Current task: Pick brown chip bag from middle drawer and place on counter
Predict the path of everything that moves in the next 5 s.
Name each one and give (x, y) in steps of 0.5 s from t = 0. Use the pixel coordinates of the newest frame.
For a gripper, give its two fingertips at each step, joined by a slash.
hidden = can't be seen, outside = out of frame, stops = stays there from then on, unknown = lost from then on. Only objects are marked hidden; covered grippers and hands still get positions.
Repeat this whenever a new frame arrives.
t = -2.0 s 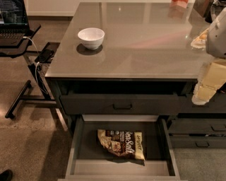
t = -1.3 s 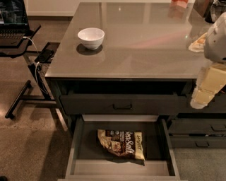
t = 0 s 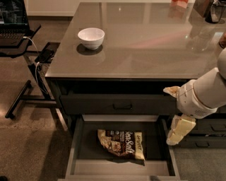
robot gripper: (164, 90)/(170, 144) (157, 100)/(161, 151) (153, 112)/(153, 157) (150, 120)/(148, 162) (148, 121)/(145, 161) (145, 123)/(142, 161) (140, 129)/(137, 163) (135, 131)/(132, 164) (130, 133)/(127, 165) (129, 133)/(126, 160) (128, 134)/(125, 155)

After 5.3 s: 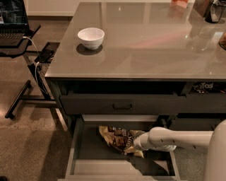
brown chip bag: (122, 141) (122, 140) (122, 140) (124, 142) (125, 143) (131, 136) (136, 129) (139, 125) (141, 116) (146, 91) (150, 63)
robot gripper: (128, 134)/(124, 151) (127, 137)/(125, 147) (128, 139)/(127, 145) (131, 141)/(130, 146) (133, 142)/(133, 146) (141, 135)/(140, 139) (146, 129)/(145, 133) (149, 125)/(148, 129) (151, 116)/(150, 121) (160, 91)/(159, 96) (169, 62)/(168, 67)

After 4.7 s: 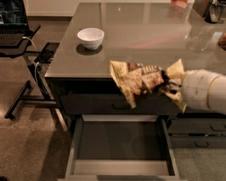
brown chip bag: (147, 83) (148, 57) (141, 38) (136, 25) (135, 24) (137, 27) (138, 31) (133, 38) (129, 44) stops
robot gripper: (163, 83)/(162, 88) (166, 55)/(165, 61) (157, 36)/(156, 41) (151, 23)/(149, 28) (149, 22)/(148, 27) (149, 26)/(148, 31) (149, 30)/(148, 34) (143, 37)/(142, 41) (138, 43)/(137, 47) stops

